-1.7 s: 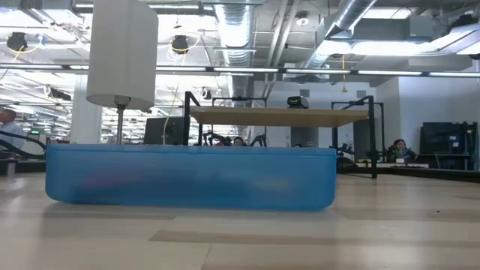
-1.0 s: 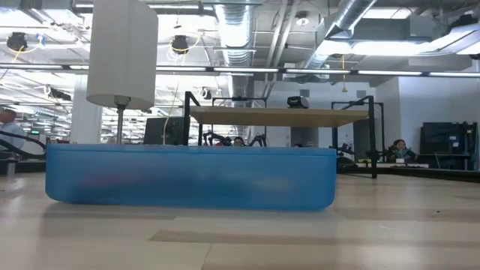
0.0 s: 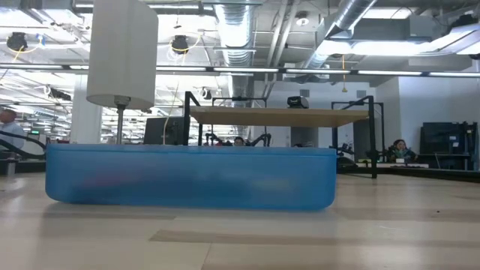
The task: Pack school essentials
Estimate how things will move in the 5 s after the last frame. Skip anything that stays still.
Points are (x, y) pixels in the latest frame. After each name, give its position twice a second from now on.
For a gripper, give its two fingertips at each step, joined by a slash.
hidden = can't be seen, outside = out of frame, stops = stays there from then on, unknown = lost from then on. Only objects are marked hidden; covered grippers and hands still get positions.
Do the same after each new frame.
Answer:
yellow sticky note pad: hidden hidden hidden (146, 147) (144, 157) (143, 161) stops
robot's left gripper: outside outside (150, 72)/(150, 72) (171, 136)/(164, 133) (189, 28)/(171, 9) outside outside outside stops
robot's right gripper: outside outside outside outside outside outside/(451, 9) outside outside outside/(457, 126) (427, 32)/(412, 126) outside

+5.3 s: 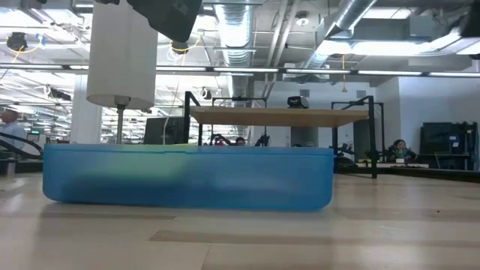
green and yellow crayon box: hidden hidden hidden hidden hidden hidden hidden (444, 92) (380, 100) (301, 110) (221, 120)
robot's right gripper: outside outside outside outside outside outside outside outside (287, 54)/(285, 92) (243, 140)/(248, 152) (218, 137)/(230, 151)

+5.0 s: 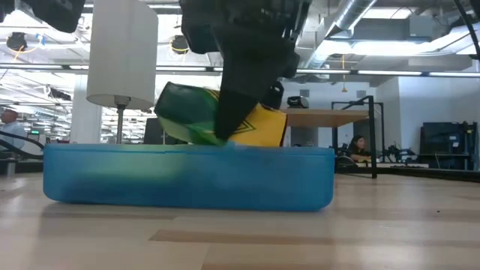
green and yellow crayon box: (221, 120) (228, 161) (235, 165) (235, 165) (235, 165) (235, 165) (235, 165) (235, 165) (235, 165) (235, 165) (239, 165)
robot's left gripper: outside outside outside outside (96, 72)/(84, 64) (99, 140)/(94, 137) (117, 145)/(116, 144) (127, 147)/(127, 145) (137, 162)/(137, 162) (153, 176)/(153, 176) (157, 172)/(157, 172)
robot's right gripper: (218, 137)/(230, 151) (228, 138)/(236, 156) (225, 43)/(233, 70) outside/(252, 39) (273, 57)/(276, 83) (308, 131)/(308, 132) (316, 166)/(316, 166) (302, 186)/(303, 186) (302, 187)/(302, 187) (292, 179)/(293, 179) (287, 172)/(287, 172)

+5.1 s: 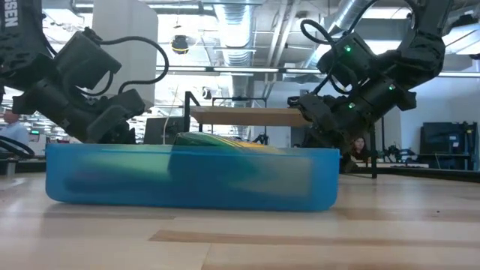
translucent blue pencil case: (192, 177) (190, 171) (192, 143) (193, 127) (191, 147) (178, 156) (165, 165) (176, 164) stops
yellow sticky note pad: (138, 163) (136, 164) (135, 164) (135, 164) (135, 164) (122, 164) (110, 164) (126, 164) stops
green and yellow crayon box: (240, 165) (240, 165) (240, 165) (240, 165) (240, 165) (229, 166) (218, 166) (235, 165) stops
robot's left gripper: (157, 172)/(157, 172) (163, 164)/(163, 164) (171, 109)/(171, 109) (134, 77)/(134, 77) (141, 97)/(141, 97) (120, 128)/(119, 127) (110, 139)/(109, 139) outside outside outside (126, 3)/(126, 3)
robot's right gripper: (285, 169)/(285, 169) (277, 159)/(277, 159) (257, 110)/(257, 110) (245, 63)/(245, 64) (259, 97)/(259, 98) (224, 150)/(224, 151) (229, 155)/(229, 156) (233, 22)/(233, 23) outside outside outside

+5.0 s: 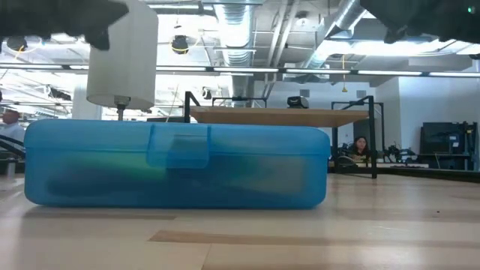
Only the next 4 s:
robot's left gripper: (126, 3)/(126, 3) (121, 49)/(121, 48) (113, 49)/(113, 49) (107, 46)/(106, 46) (107, 46)/(106, 46) (107, 46)/(106, 46) (115, 54)/(114, 53) (117, 57)/(117, 57) (117, 57)/(117, 56)
robot's right gripper: outside (371, 38)/(371, 38) (372, 62)/(372, 62) (372, 65)/(372, 66) (375, 65)/(375, 66) (371, 73)/(371, 73) (366, 82)/(366, 83) stops

